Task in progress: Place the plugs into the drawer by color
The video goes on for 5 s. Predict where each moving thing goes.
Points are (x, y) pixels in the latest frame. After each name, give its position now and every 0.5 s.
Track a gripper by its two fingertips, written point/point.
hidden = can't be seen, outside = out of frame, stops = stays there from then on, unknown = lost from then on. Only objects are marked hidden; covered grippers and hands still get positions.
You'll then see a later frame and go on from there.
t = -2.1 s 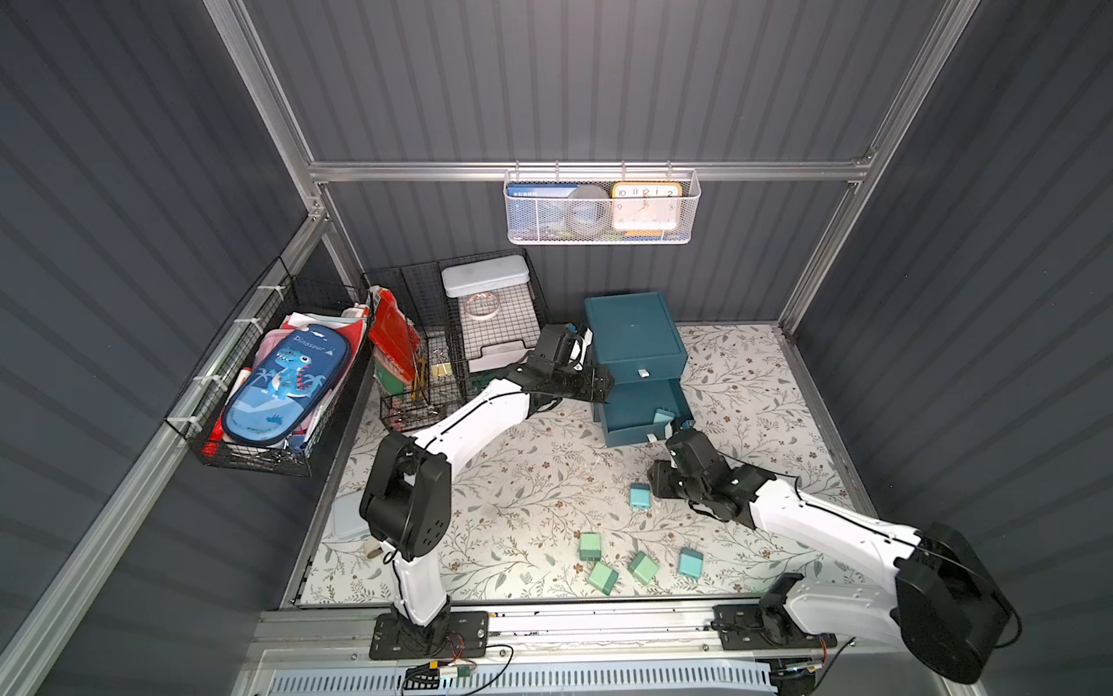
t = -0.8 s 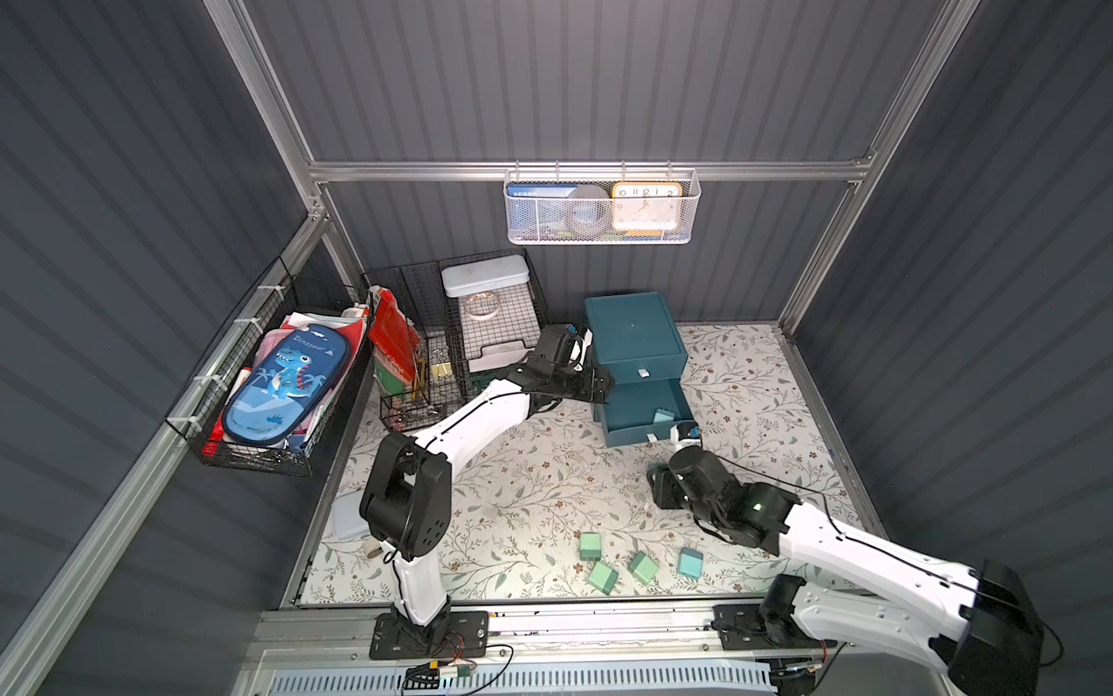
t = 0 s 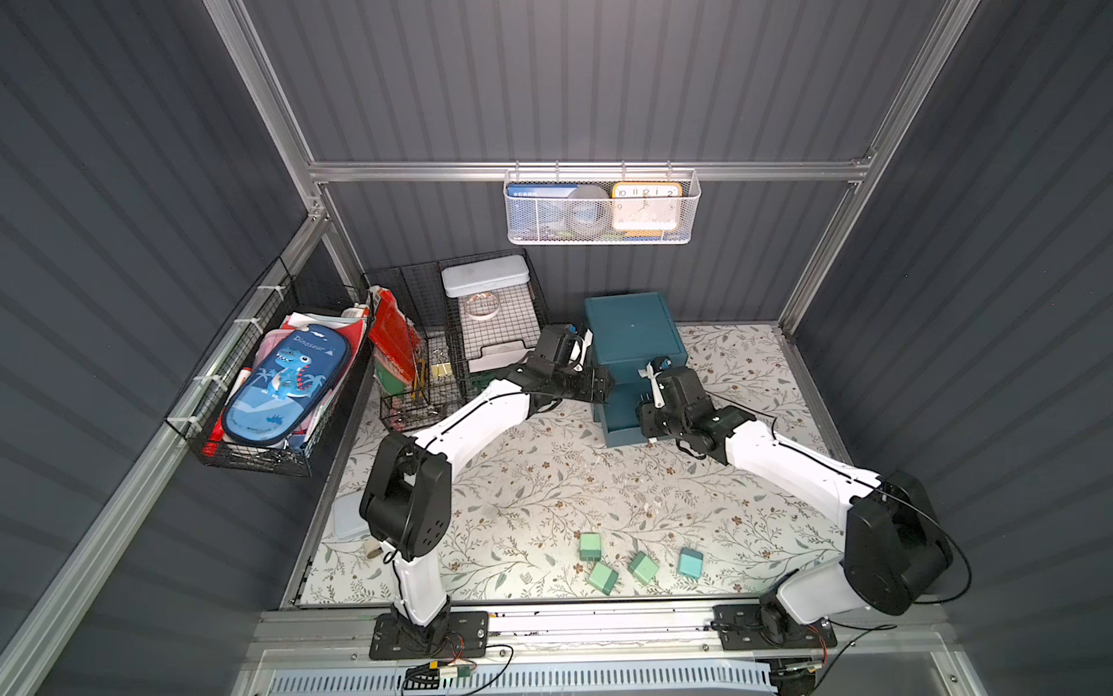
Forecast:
blue plug: (690, 562) (690, 562) (690, 562) (690, 562) (690, 562) hidden hidden hidden hidden hidden (619, 426)
left gripper: (612, 378)/(609, 395) (613, 378)/(610, 395) (614, 378)/(610, 395) (617, 366)/(613, 384) (621, 348)/(617, 365) stops
right gripper: (645, 432)/(642, 409) (641, 433)/(638, 410) (648, 432)/(645, 410) (664, 483)/(662, 460) (682, 569)/(682, 545) (678, 570)/(681, 548) (676, 567)/(680, 548) (632, 447)/(629, 425) (612, 428)/(607, 405) (615, 435)/(610, 413) (629, 435)/(624, 413)

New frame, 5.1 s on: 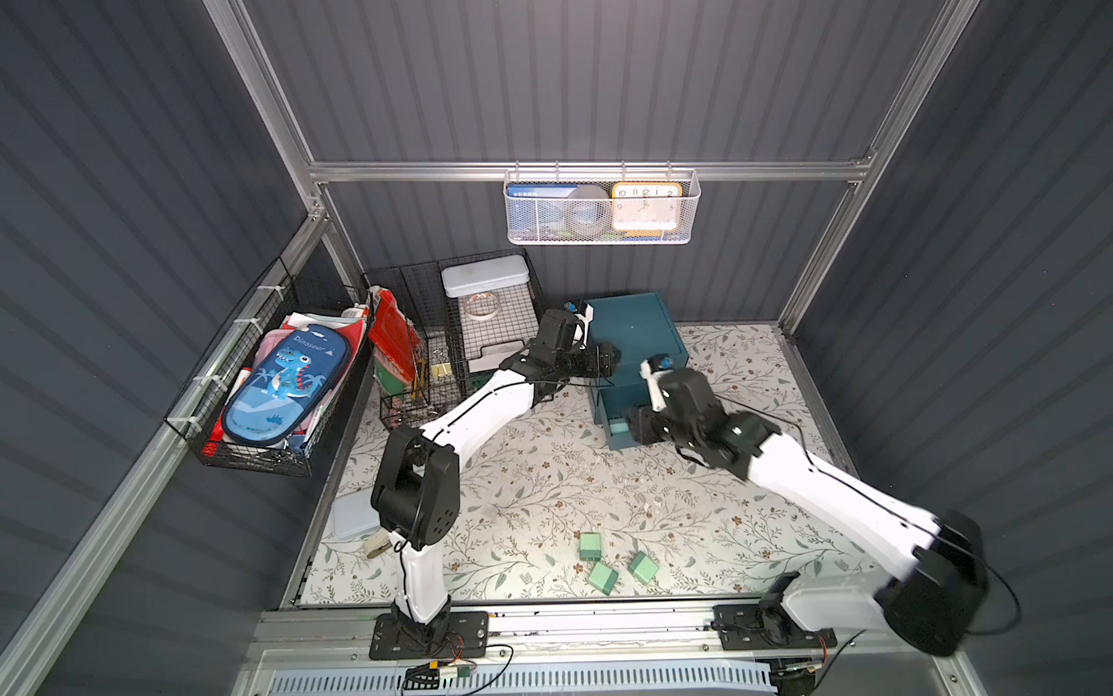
teal drawer: (647, 416) (647, 416) (640, 400) (637, 391) stops
teal drawer: hidden hidden hidden (633, 407) (633, 407) (633, 407) (634, 409) (636, 416) (639, 426) (641, 432) (642, 435)
right gripper: (633, 435)/(628, 412) (659, 487)/(654, 463) (633, 444)/(630, 426) (632, 421)/(636, 407) (641, 418)/(653, 410) (637, 417)/(649, 412) (634, 415)/(642, 411) (639, 431)/(646, 428) (643, 450)/(649, 448) (644, 462)/(651, 459) (644, 486)/(653, 476)

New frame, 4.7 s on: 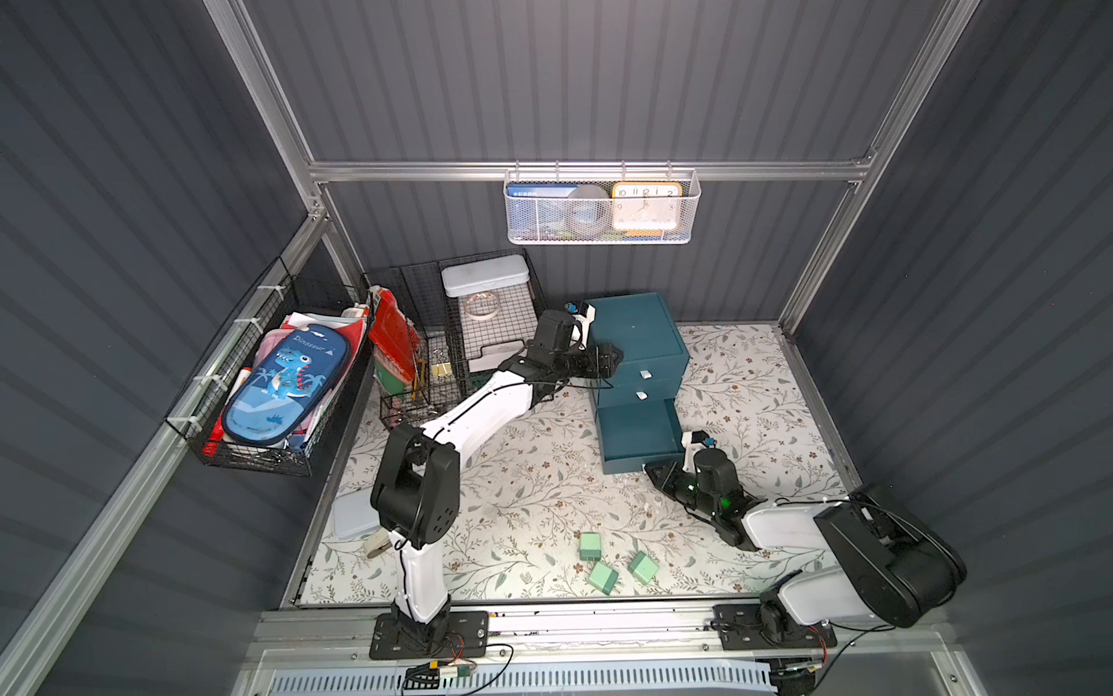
green plug: (643, 567) (643, 567) (643, 567) hidden hidden hidden hidden hidden (666, 451) stops
right gripper: (645, 466)/(652, 463) (651, 536)/(640, 515) (646, 580)/(640, 556) (637, 580)/(642, 557) (645, 571)/(649, 548) (652, 494)/(652, 471) (659, 449)/(656, 426) (659, 455)/(656, 432) (638, 509)/(628, 486) (610, 563)/(594, 538) (613, 560)/(601, 535)

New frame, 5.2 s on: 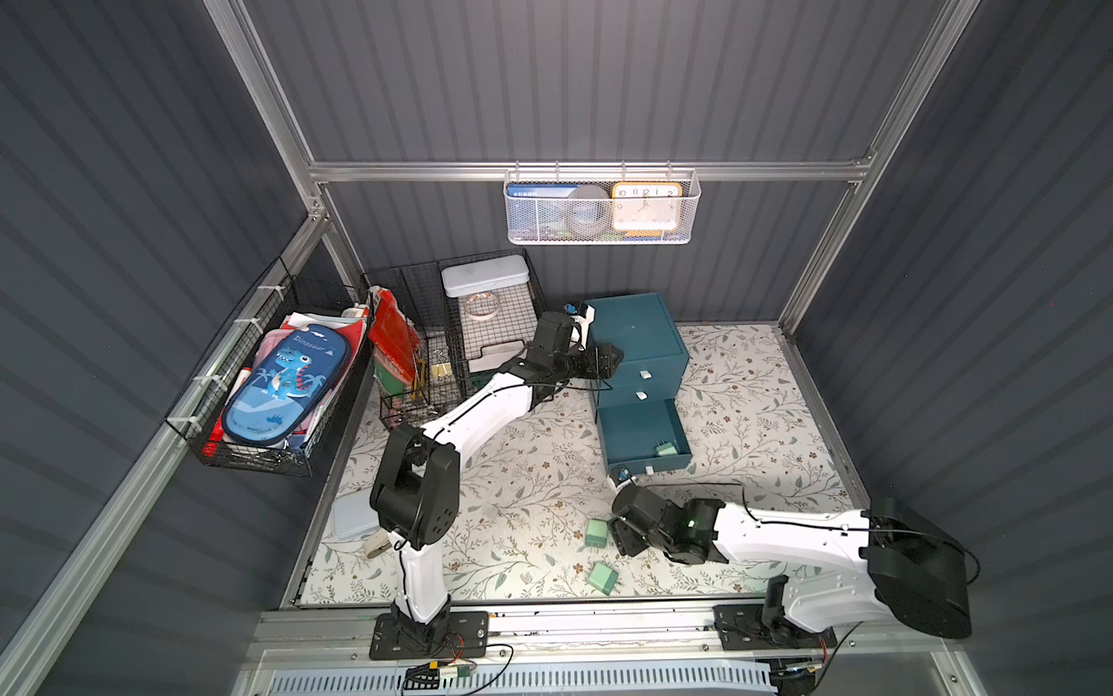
green plug: (596, 532) hidden hidden hidden hidden hidden (643, 447) (643, 447) (643, 447) hidden hidden
right gripper: (621, 552)/(610, 525) (591, 547)/(587, 523) (586, 551)/(584, 527) (602, 531)/(600, 509) (625, 480)/(623, 459) (639, 451)/(637, 430) (640, 447)/(637, 423) (631, 551)/(618, 525) (618, 602)/(601, 578) (620, 544)/(607, 520) (620, 467)/(613, 444)

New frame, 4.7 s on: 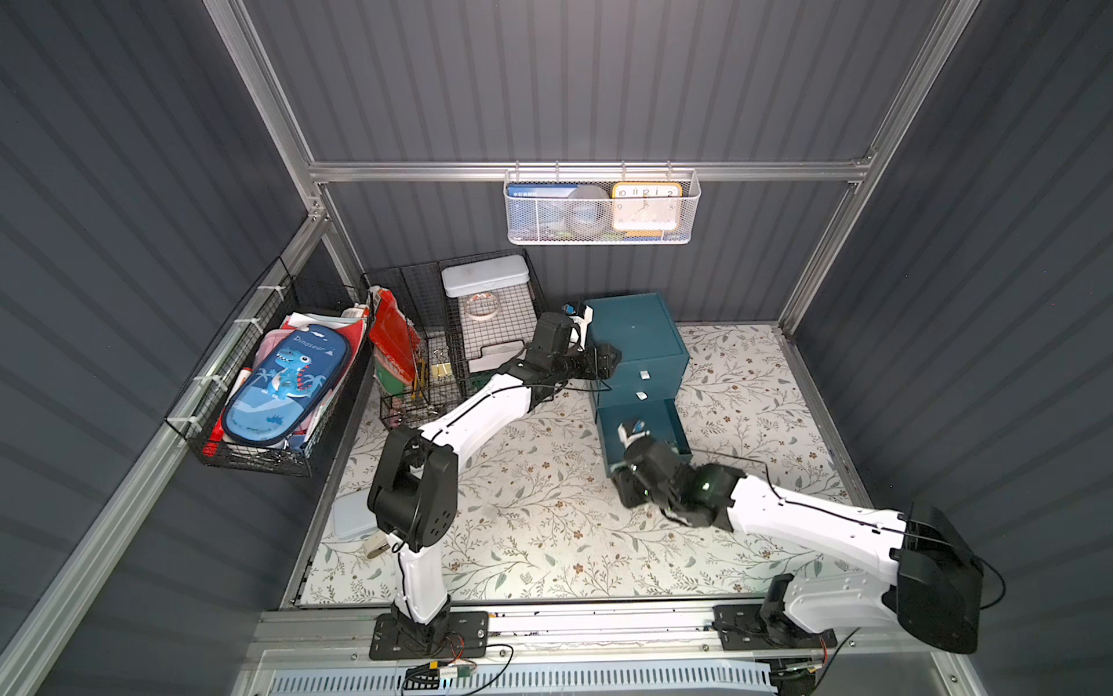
green plug: hidden hidden hidden hidden (666, 451) (665, 446) (661, 433) (657, 421) hidden hidden hidden
green plug: hidden hidden hidden hidden (642, 447) (641, 442) (637, 429) (635, 418) hidden hidden hidden
green plug: hidden hidden hidden (610, 452) (610, 452) (610, 447) (609, 434) (607, 423) hidden hidden hidden
teal drawer: (643, 437) (643, 437) (642, 437) (641, 438) (640, 438) (640, 435) (638, 427) (636, 416) (634, 408) stops
right gripper: (626, 501)/(616, 477) (616, 454)/(612, 431) (611, 459)/(609, 435) (618, 457)/(615, 432) (639, 497)/(636, 472) (644, 503)/(643, 482) (636, 472)/(636, 454) (628, 447)/(628, 430) (621, 424)/(627, 411) (629, 400)/(644, 391) (654, 373)/(666, 365)

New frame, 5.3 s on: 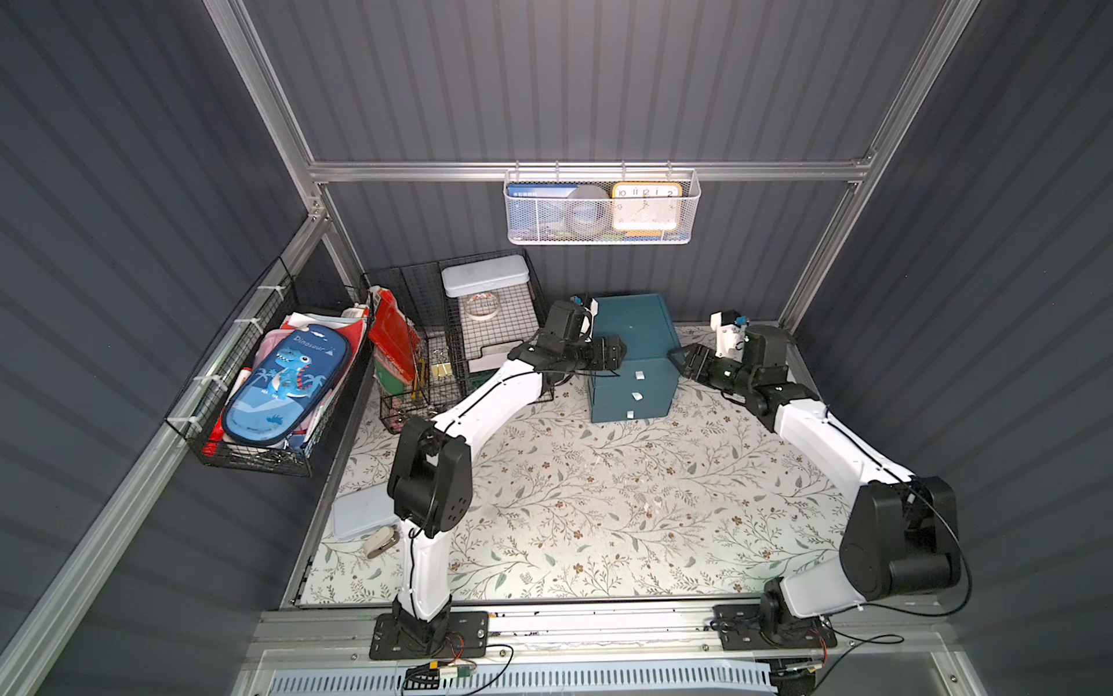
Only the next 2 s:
left gripper: (624, 346)/(621, 364) (623, 348)/(619, 365) (459, 423)/(506, 421) (417, 407)/(475, 405) (426, 393)/(478, 391)
right gripper: (670, 357)/(680, 350) (666, 369)/(680, 360) (706, 470)/(711, 444) (715, 432)/(723, 404) (710, 437)/(715, 409)

